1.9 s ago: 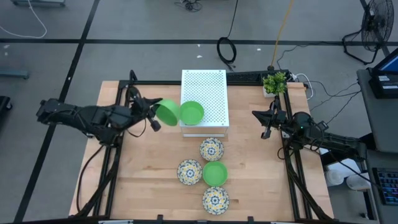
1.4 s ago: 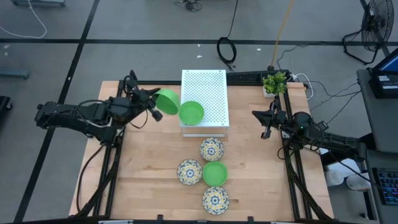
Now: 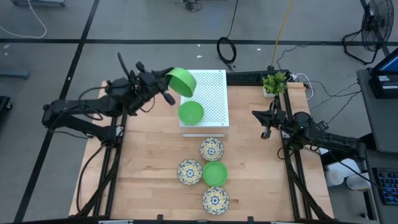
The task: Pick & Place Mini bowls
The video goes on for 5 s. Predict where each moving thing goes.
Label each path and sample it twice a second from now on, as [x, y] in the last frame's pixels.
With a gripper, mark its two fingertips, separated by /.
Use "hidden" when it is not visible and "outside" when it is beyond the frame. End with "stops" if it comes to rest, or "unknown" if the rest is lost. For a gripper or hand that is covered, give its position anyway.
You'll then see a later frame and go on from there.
green mini bowl: [182, 82] [187, 77] [193, 90] [186, 90] [186, 96] [189, 105] [189, 110] stops
robot's left gripper: [174, 66]/[175, 68] [178, 61]/[179, 62] [188, 75]/[189, 76] [182, 82]/[183, 83] [181, 87]/[182, 88] [187, 97]/[187, 98] [185, 103]/[185, 104] [185, 101]/[185, 102] [186, 95]/[189, 100] [188, 86]/[191, 94] [191, 105]/[191, 106]

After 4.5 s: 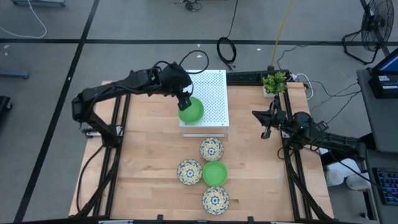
robot's left gripper: [188, 86]/[191, 94] [191, 105]/[191, 106] [192, 110]/[192, 111] [191, 105]/[191, 106] [189, 102]/[189, 103] [178, 112]/[178, 113] [163, 114]/[163, 115] [158, 112]/[158, 113] [161, 123]/[161, 124] [152, 124]/[152, 125] [153, 123]/[153, 124]
robot's right gripper: [252, 113]/[252, 113] [252, 113]/[252, 113] [252, 113]/[252, 113] [252, 113]/[252, 113] [252, 113]/[252, 113] [252, 113]/[252, 113] [252, 113]/[252, 113] [252, 113]/[252, 113] [253, 111]/[253, 111] [253, 111]/[253, 111] [267, 131]/[267, 131]

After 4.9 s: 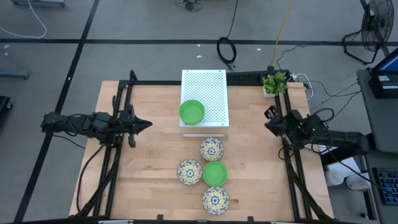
robot's right gripper: [263, 125]/[263, 125] [256, 146]/[256, 146] [217, 154]/[217, 154] [216, 166]/[220, 157] [225, 170]/[229, 163] [224, 170]/[227, 163] [224, 170]/[227, 165] [224, 168]/[226, 164] stops

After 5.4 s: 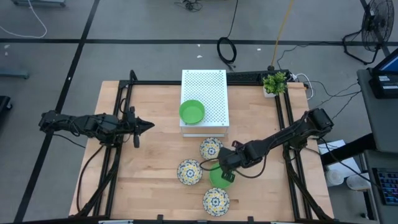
green mini bowl: [222, 175] [221, 173] [215, 169] [208, 166] [196, 155] [196, 132] [197, 114] [196, 103] [194, 94] [193, 90] [192, 90]
robot's left gripper: [155, 124]/[155, 125] [155, 124]/[155, 125] [155, 124]/[155, 125] [155, 124]/[155, 125] [155, 124]/[155, 125] [160, 126]/[160, 126] [170, 124]/[170, 124] [167, 111]/[167, 112] [169, 104]/[172, 115] [179, 95]/[187, 106] [174, 89]/[183, 97]
robot's right gripper: [224, 164]/[224, 164] [224, 161]/[224, 161] [222, 156]/[222, 156] [210, 152]/[210, 152] [201, 145]/[201, 145] [205, 123]/[205, 123] [210, 106]/[210, 106] [208, 97]/[208, 97] [205, 88]/[205, 88] stops

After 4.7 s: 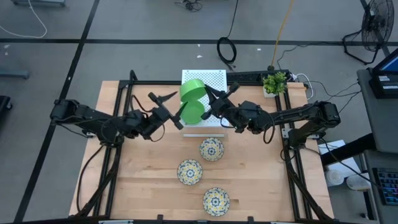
green mini bowl: [193, 90] [192, 90] [193, 88] [191, 90] [189, 93] [186, 97] [183, 99] [182, 104] [186, 102] [188, 101] [190, 101]
robot's left gripper: [178, 91]/[187, 101] [175, 91]/[181, 97] [179, 93]/[179, 93] [179, 89]/[182, 93] [179, 92]/[179, 92] [174, 92]/[174, 92] [169, 91]/[169, 91] [170, 96]/[170, 97] [175, 90]/[175, 90] [178, 70]/[179, 70] [185, 87]/[185, 87]
robot's right gripper: [206, 84]/[206, 84] [206, 85]/[206, 85] [205, 87]/[205, 87] [204, 90]/[204, 90] [202, 93]/[203, 93] [200, 102]/[204, 97] [202, 121]/[205, 113] [222, 123]/[223, 117] [238, 121]/[239, 114] [244, 119]/[246, 112] [244, 119]/[246, 112]

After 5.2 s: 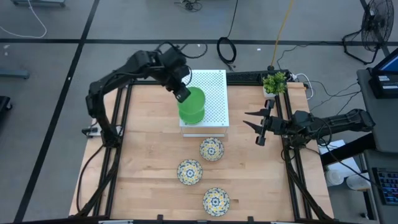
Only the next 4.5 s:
green mini bowl: [191, 101] [191, 103] [190, 105] [190, 109] stops
robot's left gripper: [186, 92]/[186, 92] [185, 96]/[185, 96] [185, 96]/[186, 97] [183, 101]/[183, 101] [185, 99]/[186, 101] [186, 94]/[188, 96] [191, 92]/[193, 94] [182, 96]/[183, 100] [177, 120]/[178, 124] [168, 120]/[169, 124]

